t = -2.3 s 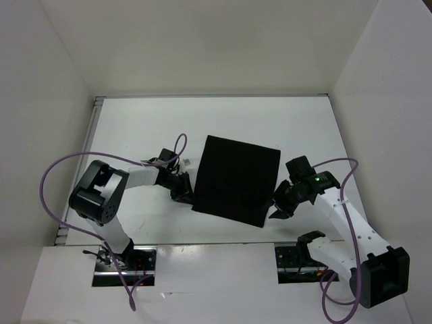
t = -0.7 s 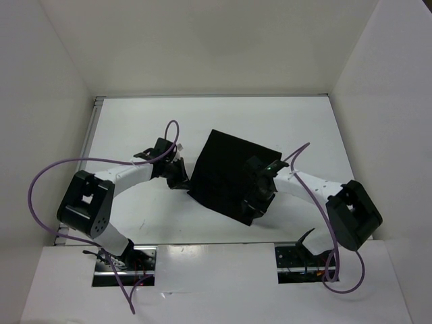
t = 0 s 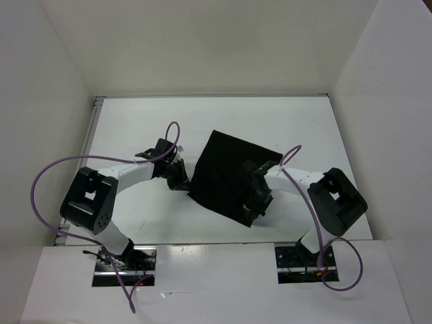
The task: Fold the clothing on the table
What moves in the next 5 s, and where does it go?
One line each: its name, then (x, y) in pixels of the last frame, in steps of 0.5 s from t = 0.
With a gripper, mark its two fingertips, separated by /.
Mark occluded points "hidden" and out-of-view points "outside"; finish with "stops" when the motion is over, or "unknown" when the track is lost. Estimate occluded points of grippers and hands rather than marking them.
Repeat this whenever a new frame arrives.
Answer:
black cloth garment: (235, 178) (234, 181) (233, 175) (236, 172) (240, 169) (245, 167) (248, 166) (248, 166) (248, 164) (248, 158) (248, 154)
robot's left gripper: (193, 189)/(193, 189) (192, 189)/(192, 189) (192, 177)/(192, 177) (199, 158)/(199, 158) (206, 150)/(206, 150) (210, 146)/(210, 146) (209, 116)/(219, 104) (214, 132)/(214, 132) (224, 164)/(224, 164) (221, 169)/(221, 169) (220, 166)/(220, 166)
robot's right gripper: (249, 222)/(249, 222) (249, 221)/(249, 221) (249, 208)/(249, 208) (256, 195)/(256, 195) (261, 188)/(261, 188) (270, 182)/(270, 182) (279, 157)/(283, 163) (275, 147)/(275, 147) (253, 178)/(253, 178) (258, 149)/(258, 149) (265, 139)/(265, 139)

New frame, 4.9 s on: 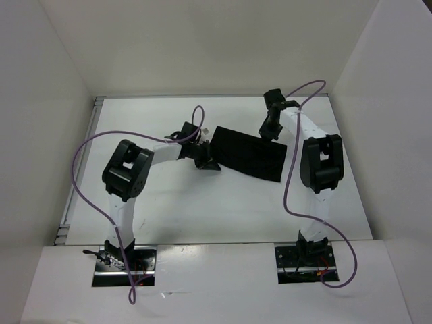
black cloth garment: (248, 154) (247, 154) (246, 154) (245, 155) (244, 156) (242, 156) (241, 155) (241, 155) (241, 154) (238, 154) (237, 154)
robot's left gripper: (220, 169)/(220, 169) (226, 142)/(226, 142) (216, 159)/(216, 159) (215, 161)/(215, 161) (210, 168)/(210, 168) (205, 168)/(205, 168) (216, 139)/(216, 139) (215, 146)/(215, 146) (216, 150)/(216, 150) (209, 157)/(209, 157) (208, 158)/(208, 158)
robot's right gripper: (264, 140)/(264, 140) (265, 151)/(265, 151) (263, 157)/(263, 157) (274, 143)/(274, 143) (284, 127)/(294, 134) (273, 164)/(278, 166) (269, 154)/(269, 154) (269, 143)/(275, 146) (272, 162)/(280, 166) (266, 161)/(273, 165) (272, 159)/(280, 163)

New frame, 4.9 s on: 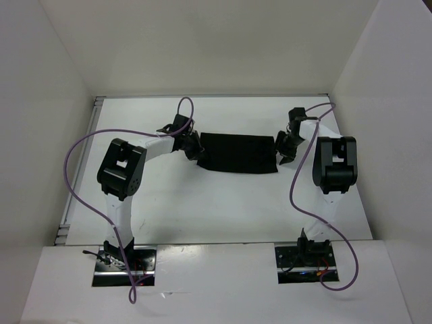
black cloth garment: (238, 154) (233, 153) (233, 155) (234, 156) (236, 158) (241, 168) (229, 167) stops
robot's left gripper: (209, 158)/(209, 158) (207, 156)/(207, 156) (224, 141)/(224, 141) (232, 157)/(232, 157) (231, 162)/(231, 162) (239, 175)/(239, 175) (237, 176)/(237, 176) (206, 148)/(206, 148) (200, 163)/(200, 163) (203, 167)/(203, 167) (205, 167)/(205, 167)
robot's right gripper: (272, 159)/(280, 163) (265, 159)/(265, 159) (266, 164)/(266, 164) (266, 166)/(266, 166) (268, 159)/(268, 159) (271, 168)/(271, 168) (235, 160)/(235, 160) (232, 163)/(232, 163) (229, 163)/(229, 163) (222, 161)/(222, 161) (207, 157)/(216, 160)

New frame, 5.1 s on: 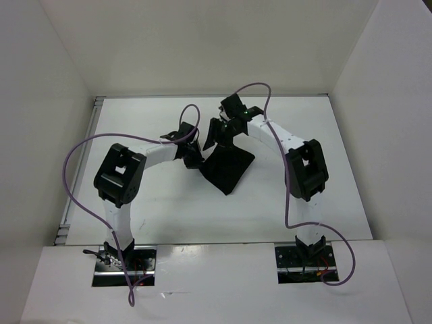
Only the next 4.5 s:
robot's left gripper: (204, 167)/(204, 167) (197, 142)/(197, 142) (225, 160)/(225, 160) (211, 172)/(211, 172) (200, 169)/(200, 169) (199, 156)/(199, 156) (206, 165)/(206, 165) (203, 178)/(203, 178) (195, 156)/(202, 154) (177, 173)/(196, 168)
robot's right gripper: (204, 150)/(213, 152) (223, 152)/(223, 152) (226, 170)/(226, 170) (223, 169)/(223, 169) (220, 152)/(224, 154) (223, 152)/(223, 152) (224, 155)/(224, 155) (229, 153)/(229, 153) (235, 131)/(239, 133) (260, 166)/(268, 172)

